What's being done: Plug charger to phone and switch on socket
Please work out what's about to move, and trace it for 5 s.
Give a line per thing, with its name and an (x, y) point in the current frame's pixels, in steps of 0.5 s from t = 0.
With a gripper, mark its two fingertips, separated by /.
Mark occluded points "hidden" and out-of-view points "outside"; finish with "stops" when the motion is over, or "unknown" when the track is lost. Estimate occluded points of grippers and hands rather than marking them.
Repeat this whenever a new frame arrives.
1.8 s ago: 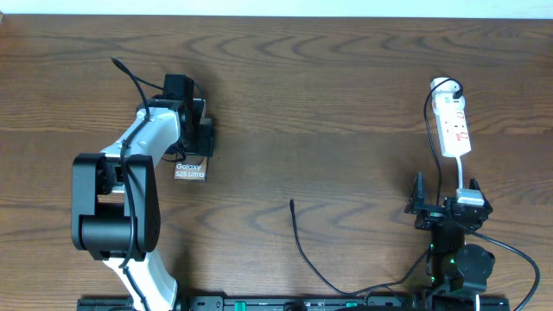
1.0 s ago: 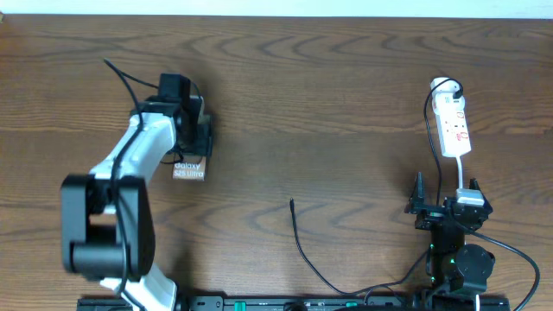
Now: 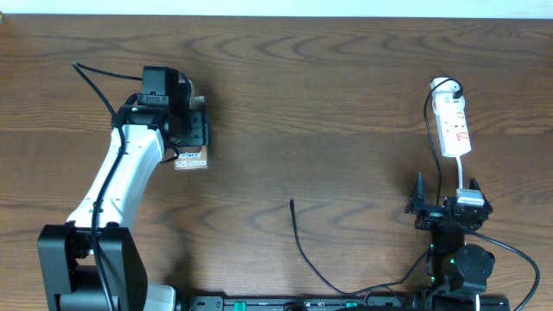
Galaxy smartphone: (189, 132) (209, 124) (220, 119) (219, 117) (218, 115) (216, 114) (215, 115) (216, 117) (218, 120) (220, 123) (225, 130)
robot's left gripper: (181, 132)/(209, 131) (215, 136)/(235, 125) (214, 124)/(219, 98) (216, 123)/(216, 94) (217, 124)/(216, 94) (217, 124)/(215, 94) (215, 124)/(214, 94) (209, 125)/(210, 96) (213, 127)/(215, 98) (218, 131)/(224, 103) (218, 141)/(226, 113)
robot's right gripper: (420, 175)/(469, 180) (420, 175)/(469, 180) (420, 175)/(469, 180) (420, 175)/(469, 180) (420, 175)/(469, 180) (422, 175)/(471, 181) (401, 174)/(443, 170) (399, 139)/(435, 128) (357, 106)/(362, 85) (294, 110)/(302, 113) (252, 131)/(273, 137)

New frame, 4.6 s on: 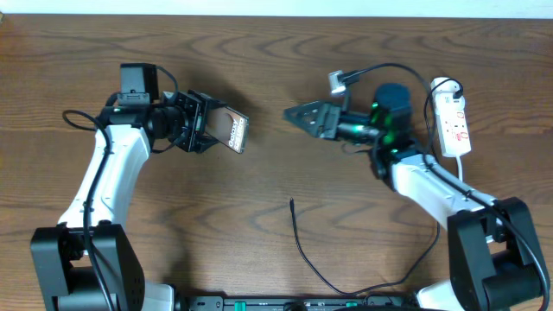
Galaxy smartphone: (220, 124) (226, 131) (231, 139) (236, 143) (241, 145) (246, 147) (246, 148) (248, 149) (249, 149) (251, 150) (255, 147)
robot's left gripper: (219, 134)/(226, 106) (218, 142)/(226, 114) (224, 151)/(232, 123) (230, 153)/(238, 125) (237, 155)/(247, 128) (241, 157)/(252, 130) (241, 157)/(252, 130) (241, 157)/(252, 130) (240, 157)/(251, 130) (239, 160)/(253, 125) (240, 160)/(255, 125)
robot's right gripper: (284, 114)/(294, 118) (247, 133)/(270, 138) (239, 136)/(261, 140) (235, 145)/(256, 149) (236, 149)/(253, 152) (240, 151)/(252, 153) (243, 151)/(251, 153) (246, 151)/(249, 152) (247, 152)/(247, 152) (247, 152)/(247, 152) (251, 149)/(251, 149)

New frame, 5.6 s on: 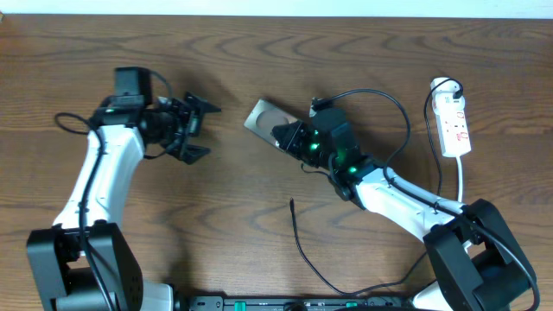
Galaxy smartphone: (274, 127) (266, 96) (257, 91) (249, 84) (247, 80) (241, 86) (241, 86) (242, 84) (243, 85) (219, 83) (176, 83)
robot's left gripper: (208, 145)/(219, 109) (189, 118)/(198, 87) (196, 88)/(201, 65) (209, 71)/(214, 48) (216, 66)/(220, 40) (226, 66)/(231, 41) (236, 59)/(238, 51) (238, 56)/(238, 55) (240, 57)/(241, 56) (218, 53)/(218, 52) (163, 49)/(163, 49)
robot's right gripper: (275, 129)/(275, 130) (271, 100)/(271, 100) (263, 96)/(263, 96) (248, 96)/(248, 97) (252, 88)/(252, 88) (242, 95)/(242, 95) (242, 95)/(242, 95) (243, 93)/(243, 94) (246, 84)/(240, 102) (247, 80)/(239, 108) (240, 87)/(245, 106)

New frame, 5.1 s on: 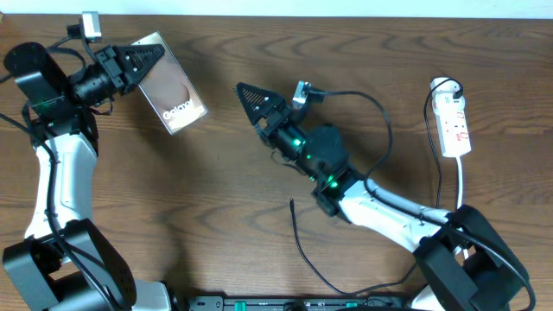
Galaxy smartphone: (169, 83) (168, 87) (167, 91) stops
black charger cable: (387, 216) (387, 216) (387, 216) (387, 216) (387, 216) (387, 216) (387, 216) (387, 216) (387, 216) (384, 214) (376, 206)
robot's left gripper: (164, 51)/(164, 50) (170, 61)/(170, 61) (170, 61)/(170, 62) stops
robot's right gripper: (240, 87)/(248, 104) (269, 88)/(292, 106) (275, 149)/(309, 159) (257, 189)/(296, 185) (274, 205)/(311, 207) (276, 209)/(308, 212) (276, 213)/(304, 216) (285, 214)/(296, 216) (285, 212)/(296, 214) (290, 212)/(293, 212) (290, 211)/(290, 211)

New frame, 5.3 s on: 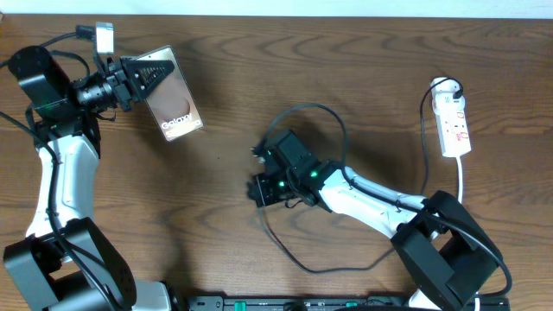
black charger cable: (370, 201) (378, 207) (386, 212) (393, 217) stops
robot's right gripper: (246, 194)/(246, 194) (237, 213)/(237, 213) (302, 219)/(302, 219) (315, 221)/(319, 222) (306, 215)/(320, 216) (309, 210)/(318, 211) (315, 211)/(315, 211) (318, 222)/(318, 222) (308, 222)/(321, 223) (310, 210)/(322, 213) (314, 208)/(318, 209)

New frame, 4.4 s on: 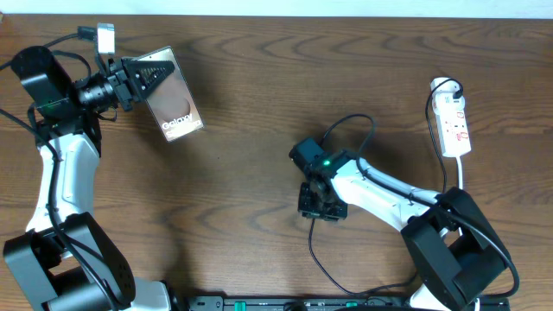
Galaxy smartphone: (168, 94) (168, 94) (168, 94) (168, 94) (168, 94) (168, 94) (170, 94) (174, 94) (178, 94) (182, 93) (186, 91)
black charger cable: (394, 216) (394, 216) (395, 216) (395, 216) (395, 216) (395, 216) (389, 213) (375, 204) (360, 194) (351, 187) (350, 184)
robot's left gripper: (172, 65)/(172, 66) (172, 65)/(172, 66) (172, 65)/(172, 66) (172, 65)/(172, 66) (172, 65)/(172, 66) (172, 65)/(172, 66) (172, 65)/(172, 66) (172, 65)/(172, 66) (173, 66)/(173, 66) (193, 59)/(193, 59) (192, 56)/(192, 56)
robot's right gripper: (309, 213)/(321, 215) (312, 208)/(319, 210) (315, 208)/(317, 209) (314, 210)/(318, 211) (313, 211)/(318, 211) (316, 211)/(316, 211) (319, 216)/(319, 216) (248, 186)/(248, 186) (230, 184)/(230, 184) (223, 173)/(223, 173) (230, 159)/(230, 159)

